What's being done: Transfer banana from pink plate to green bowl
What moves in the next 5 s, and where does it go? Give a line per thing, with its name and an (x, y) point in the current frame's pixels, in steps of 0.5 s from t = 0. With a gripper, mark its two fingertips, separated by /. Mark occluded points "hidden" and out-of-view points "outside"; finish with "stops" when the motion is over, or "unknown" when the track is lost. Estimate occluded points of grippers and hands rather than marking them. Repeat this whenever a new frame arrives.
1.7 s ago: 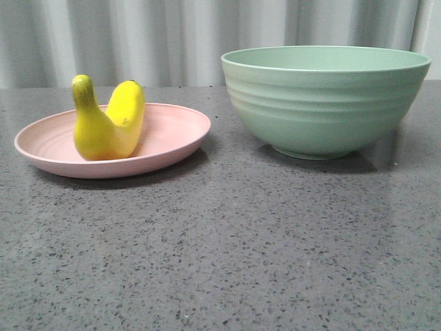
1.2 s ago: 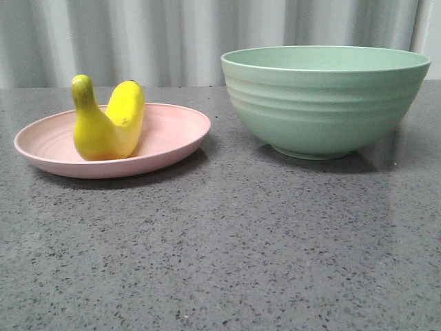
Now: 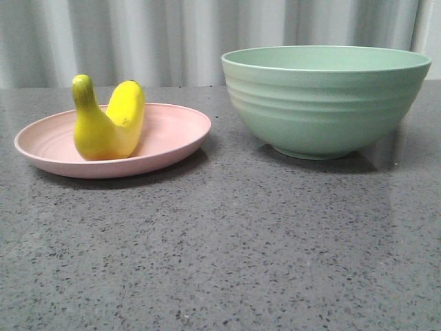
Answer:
left black gripper: outside outside outside outside outside outside outside outside (71, 93)/(116, 75) (70, 124)/(121, 115) (77, 141)/(132, 134)

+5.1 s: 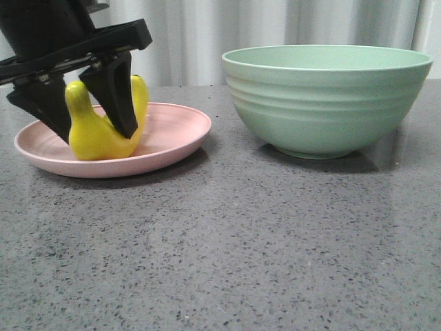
yellow banana: (107, 125) (102, 125) (114, 87) (126, 49) (133, 20) (132, 6) (138, 2) (145, 1) (160, 25) (231, 29) (303, 32)
left black gripper: (76, 145)/(130, 137) (81, 145)/(125, 154) (96, 112)/(133, 120) (110, 79)/(141, 85) (122, 51)/(147, 55) (129, 31)/(150, 33) (137, 23)/(158, 25) (145, 18)/(168, 20) (149, 4)/(178, 7) outside outside

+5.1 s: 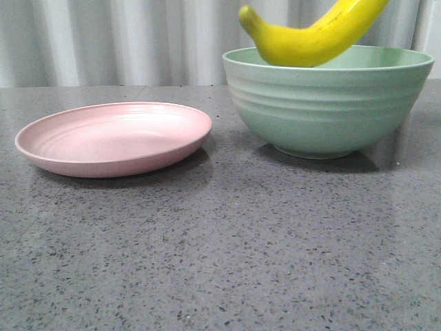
yellow banana: (317, 33) (338, 74) (348, 84) stops

